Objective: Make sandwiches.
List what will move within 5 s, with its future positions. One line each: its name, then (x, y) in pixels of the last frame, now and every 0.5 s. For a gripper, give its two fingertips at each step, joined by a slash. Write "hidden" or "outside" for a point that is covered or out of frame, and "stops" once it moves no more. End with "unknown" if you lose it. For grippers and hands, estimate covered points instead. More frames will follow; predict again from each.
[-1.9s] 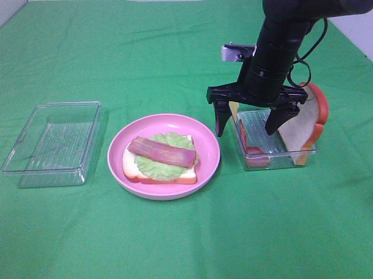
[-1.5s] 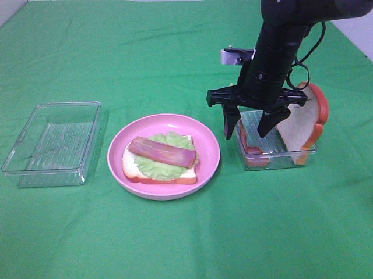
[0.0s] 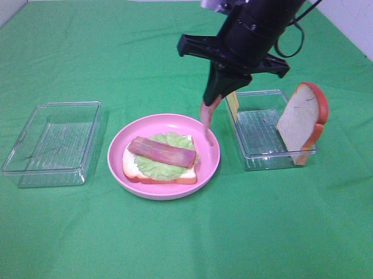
bacon strip: (208, 117) (167, 135) (126, 153) (135, 154) (151, 152) (158, 154) stops
black robot gripper: (206, 105)/(209, 106) (168, 124)/(172, 125) (130, 143)/(134, 144) (145, 143)/(148, 144) (168, 139)/(171, 141) (152, 142)/(194, 130) (159, 97)/(210, 94) (201, 78)/(249, 78) (213, 84)/(254, 85) (216, 96)/(249, 96) (220, 108)/(244, 107)

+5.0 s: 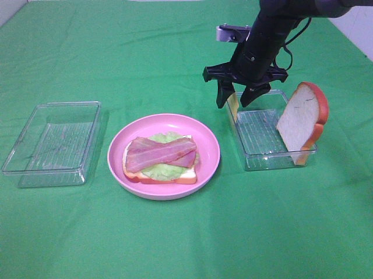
yellow cheese slice: (233, 103) (233, 103) (234, 100) (232, 88) (204, 87) (159, 104) (145, 125) (143, 131) (145, 138) (154, 145) (159, 151)
black robot gripper: (220, 108)/(244, 107) (226, 109)/(238, 108) (232, 106)/(235, 106) (232, 88)/(235, 88) (203, 85)/(205, 88) (157, 99)/(159, 103) (142, 122)/(144, 126) (142, 130)/(144, 134) (142, 134)/(145, 138) (145, 135)/(169, 145) (168, 113)/(214, 122)

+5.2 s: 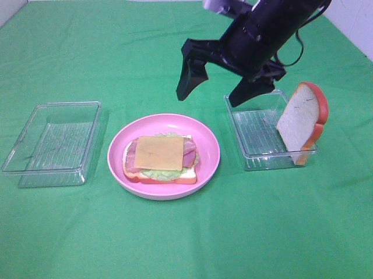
white bread slice: (302, 122) (302, 122) (302, 122) (302, 122) (302, 122) (302, 119) (300, 111) (296, 99) (250, 64) (187, 87) (162, 121)
black robot gripper: (180, 100)/(233, 106) (253, 66)/(315, 59) (291, 74)/(354, 71) (285, 100)/(342, 97) (280, 112)/(332, 111) (282, 111)/(322, 108) (291, 101)/(318, 98) (296, 88)/(311, 86) (256, 54)/(270, 57) (197, 76)/(205, 86) (171, 109)/(180, 117)

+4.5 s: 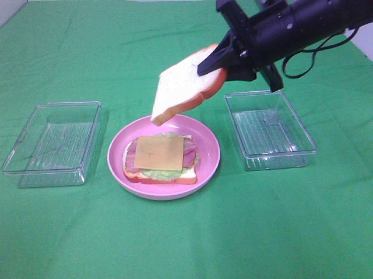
white bread slice: (188, 85) (164, 119) (150, 141) (152, 145) (154, 149) (159, 152) stops
black robot gripper: (199, 74)/(207, 84) (173, 107)/(181, 115) (156, 127)/(169, 136) (154, 129)/(175, 142) (157, 131)/(186, 146) (169, 135)/(207, 149) (206, 104)/(249, 107) (265, 76)/(313, 71) (338, 90)/(372, 87) (369, 117)/(372, 114) outside

